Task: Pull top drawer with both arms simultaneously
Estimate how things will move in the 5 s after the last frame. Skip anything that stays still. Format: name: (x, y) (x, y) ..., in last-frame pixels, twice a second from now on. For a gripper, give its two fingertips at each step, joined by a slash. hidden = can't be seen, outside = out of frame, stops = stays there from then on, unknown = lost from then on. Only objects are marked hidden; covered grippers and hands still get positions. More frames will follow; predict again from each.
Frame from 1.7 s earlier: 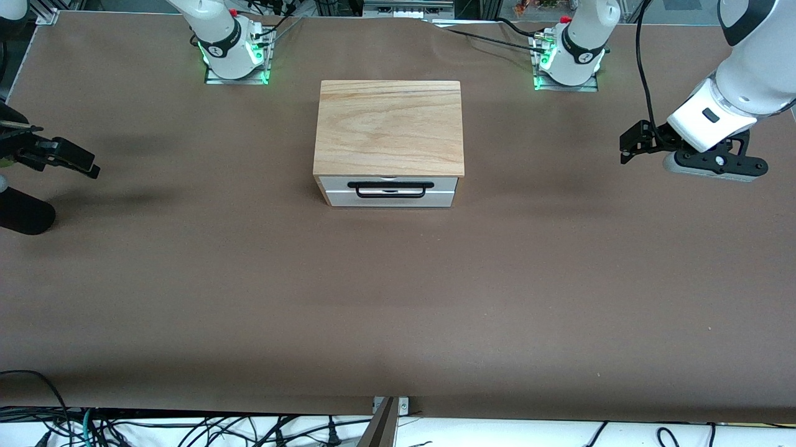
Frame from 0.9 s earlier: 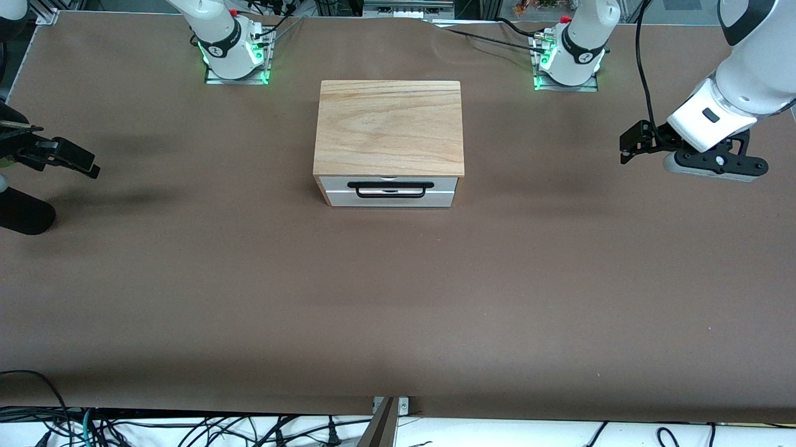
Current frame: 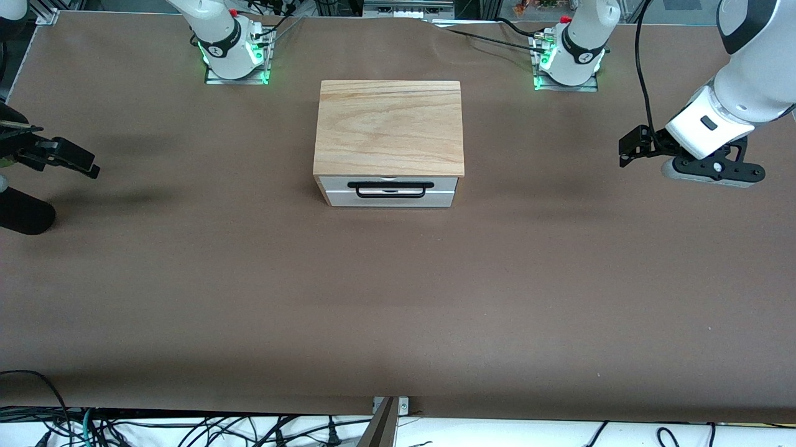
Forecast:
robot's left gripper: (623, 162)/(670, 168) (622, 164)/(670, 170) (601, 160)/(645, 169) (560, 166)/(596, 177) (495, 189)/(513, 204) (450, 204)/(456, 220) (422, 193)/(422, 207) (413, 187)/(413, 195) stops
robot's right gripper: (46, 167)/(94, 174) (46, 167)/(94, 174) (48, 168)/(96, 175) (101, 188)/(143, 192) (175, 198)/(205, 197) (228, 206)/(243, 200) (273, 206)/(273, 194) (320, 197)/(315, 184) (354, 204)/(350, 188) (363, 204)/(360, 190) (366, 203)/(363, 190)

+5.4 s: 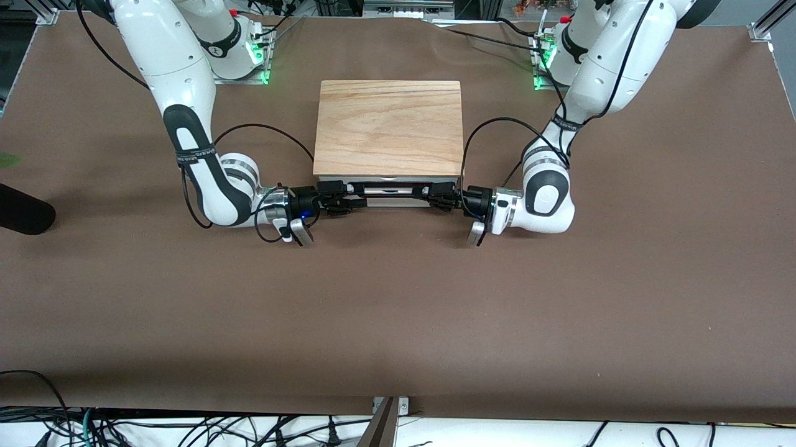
white-fronted wooden drawer with black handle: (388, 147) (388, 147) (388, 147) (388, 149) (387, 157) (387, 165) (386, 168) (386, 170) (386, 173) stops
robot's left gripper: (412, 191)/(413, 193) (412, 191)/(413, 193) (412, 191)/(413, 193) (412, 193)/(412, 196) (410, 208)/(411, 210) (410, 216)/(410, 218) (409, 217)/(409, 219) (409, 220)/(409, 221) (407, 221)/(407, 223) (407, 221)/(408, 223) (409, 229)/(409, 231)
robot's right gripper: (368, 201)/(366, 188) (371, 197)/(370, 192) (371, 196)/(370, 192) (370, 197)/(369, 194) (367, 214)/(367, 211) (351, 247)/(350, 244) (347, 258)/(346, 255) (362, 238)/(361, 235) (359, 230)/(358, 226) stops

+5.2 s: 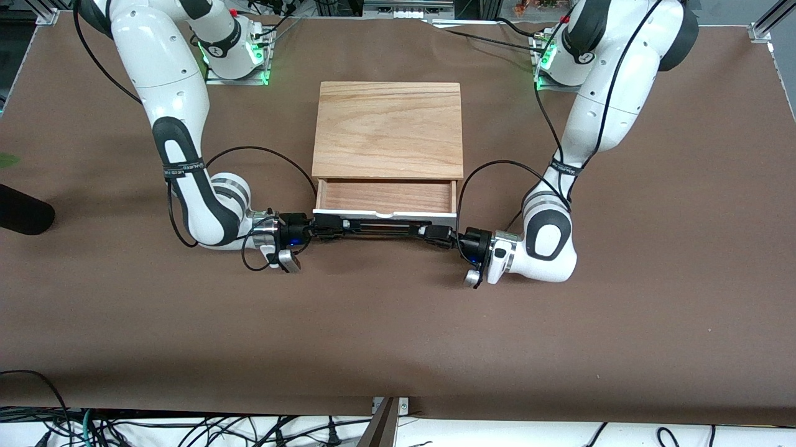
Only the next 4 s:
white-fronted wooden drawer with black handle: (387, 180) (387, 187) (387, 195) (386, 203) stops
robot's left gripper: (409, 229)/(410, 231) (410, 234)/(411, 236) (411, 243)/(412, 245) (435, 260)/(435, 269) (448, 261)/(453, 271) (483, 249)/(506, 263) (555, 214)/(597, 231) (621, 189)/(669, 197) (613, 158)/(661, 166)
robot's right gripper: (362, 228)/(362, 224) (363, 232)/(362, 230) (363, 243)/(363, 241) (358, 252)/(358, 250) (339, 268)/(338, 258) (293, 274)/(301, 270) (249, 265)/(268, 268) (140, 250)/(183, 249) (42, 169)/(93, 173)

